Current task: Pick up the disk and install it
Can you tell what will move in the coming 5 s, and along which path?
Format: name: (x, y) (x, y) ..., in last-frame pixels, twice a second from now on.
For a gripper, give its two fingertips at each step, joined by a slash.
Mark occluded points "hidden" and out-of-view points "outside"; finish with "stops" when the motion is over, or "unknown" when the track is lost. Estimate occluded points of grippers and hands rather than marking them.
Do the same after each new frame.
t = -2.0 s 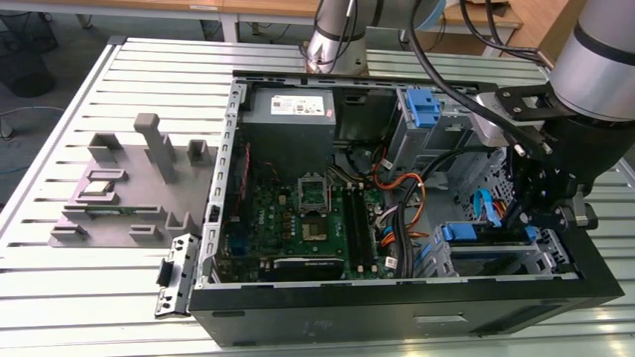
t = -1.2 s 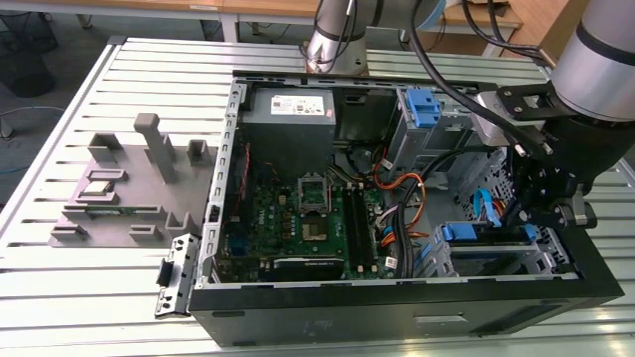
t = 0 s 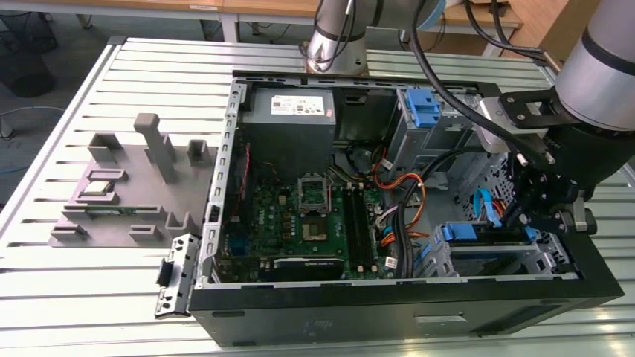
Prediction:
gripper: (516, 218)/(519, 223) (515, 219)/(517, 224) (516, 221)/(518, 226) (515, 221)/(517, 226) (513, 224)/(514, 229) (512, 224)/(514, 229) (511, 222)/(515, 231) (517, 216)/(521, 225) (527, 205)/(532, 216) (531, 202)/(535, 212) (523, 203)/(528, 213)

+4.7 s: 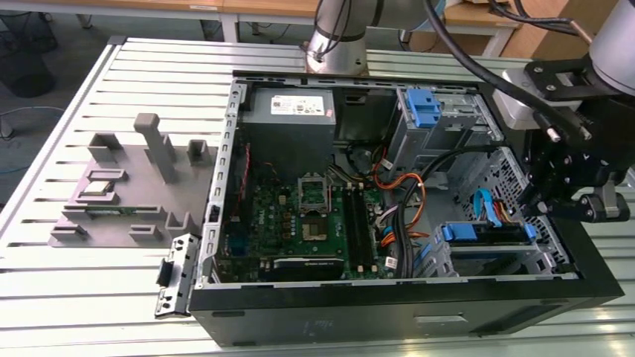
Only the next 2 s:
gripper: (530, 202)/(535, 212) (517, 204)/(522, 214) (511, 204)/(515, 214) stops

